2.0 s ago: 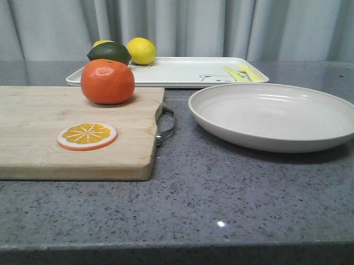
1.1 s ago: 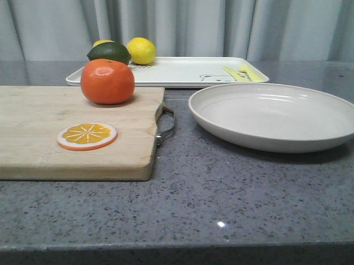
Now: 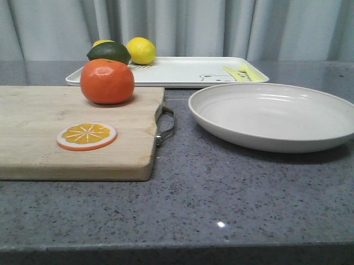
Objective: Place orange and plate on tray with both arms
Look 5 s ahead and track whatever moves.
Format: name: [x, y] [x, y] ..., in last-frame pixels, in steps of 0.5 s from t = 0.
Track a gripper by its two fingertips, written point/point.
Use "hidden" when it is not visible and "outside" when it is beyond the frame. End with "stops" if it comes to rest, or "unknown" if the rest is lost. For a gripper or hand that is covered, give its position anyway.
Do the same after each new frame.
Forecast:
whole orange: [107, 82] [107, 82] [107, 82] [107, 82] [107, 82] [107, 82] [107, 82] [110, 80] [154, 53] [246, 84] [258, 93]
robot's left gripper: outside outside outside outside [18, 17]/[58, 2] [88, 47]/[126, 37] [94, 73]/[131, 65] [96, 79]/[128, 72] [143, 49]/[175, 42] [244, 76]/[284, 72] [245, 95]/[284, 94]

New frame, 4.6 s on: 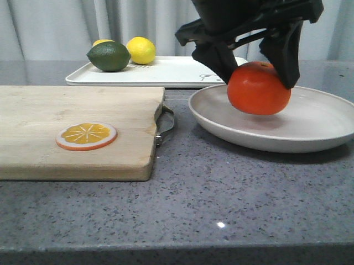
whole orange: [259, 88] [258, 94] [257, 100] [257, 101] [257, 101] [257, 101] [257, 101] [257, 101] [254, 101] [244, 89] [224, 60]
round white plate: [275, 117] [275, 117] [275, 117] [275, 117] [275, 117] [275, 117] [275, 117] [275, 117] [273, 117] [264, 104] [241, 72]
robot's left gripper: [246, 81]/[286, 78] [244, 95]/[285, 94] [243, 88]/[288, 85] [234, 28]/[274, 21] outside [101, 9]/[101, 9] outside outside stops
robot's right gripper: outside outside outside outside outside outside [337, 77]/outside [327, 106]/[352, 107] [334, 111]/[342, 111] [333, 104]/[336, 105] [305, 58]/[308, 58]

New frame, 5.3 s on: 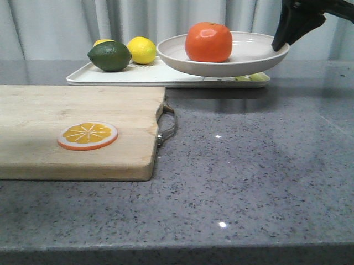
whole orange: [209, 44] [188, 45] [180, 54] [170, 57] [160, 61] stops
round white plate: [223, 54] [200, 53] [190, 61] [186, 64] [183, 67] stops
robot's right gripper: [282, 48]/[284, 49] [251, 49]/[252, 50] [238, 62]/[240, 63] [232, 60]/[240, 63] [238, 56]/[238, 56] [249, 12]/[249, 12] outside outside outside outside outside

